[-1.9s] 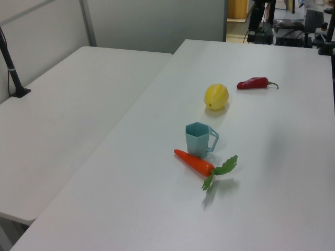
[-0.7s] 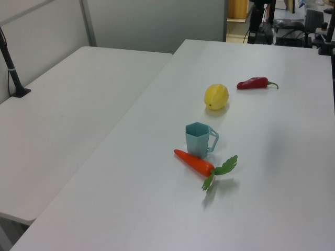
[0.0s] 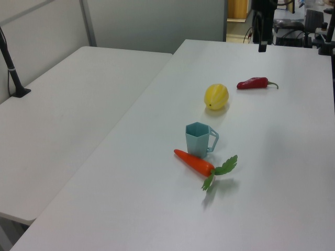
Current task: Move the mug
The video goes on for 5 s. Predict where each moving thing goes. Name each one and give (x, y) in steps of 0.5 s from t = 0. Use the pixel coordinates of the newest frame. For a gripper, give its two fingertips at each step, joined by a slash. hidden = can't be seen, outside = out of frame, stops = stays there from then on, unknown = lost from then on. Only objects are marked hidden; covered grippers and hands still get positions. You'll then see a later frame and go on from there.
teal hexagonal mug: (199, 140) (199, 140) (199, 140) (199, 140) (199, 140) (199, 140) (199, 140) (199, 139) (197, 139) (195, 138) (193, 127)
gripper: (256, 43)/(261, 52) (250, 56)/(255, 66) (233, 75)/(235, 87) (222, 98)/(222, 111) (216, 116)/(217, 129) (217, 128)/(218, 140) (215, 135)/(216, 144) (214, 137)/(215, 145) (214, 141)/(215, 145) (214, 141)/(214, 145) (211, 133)/(211, 136)

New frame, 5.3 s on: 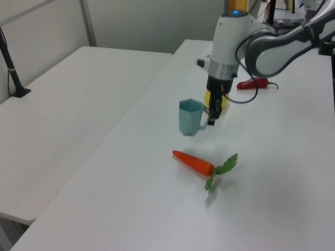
teal hexagonal mug: (192, 117) (214, 77) (243, 70) (258, 81) (262, 97) (260, 107) (262, 112) stops
gripper: (210, 121)/(211, 125) (232, 82)/(232, 85) (263, 68)/(264, 71) (282, 79)/(283, 81) (279, 96)/(281, 99) (277, 108)/(279, 111) (278, 109)/(280, 116) (277, 103)/(279, 115) (274, 74)/(272, 85) (274, 42)/(268, 51) (271, 35)/(263, 44)

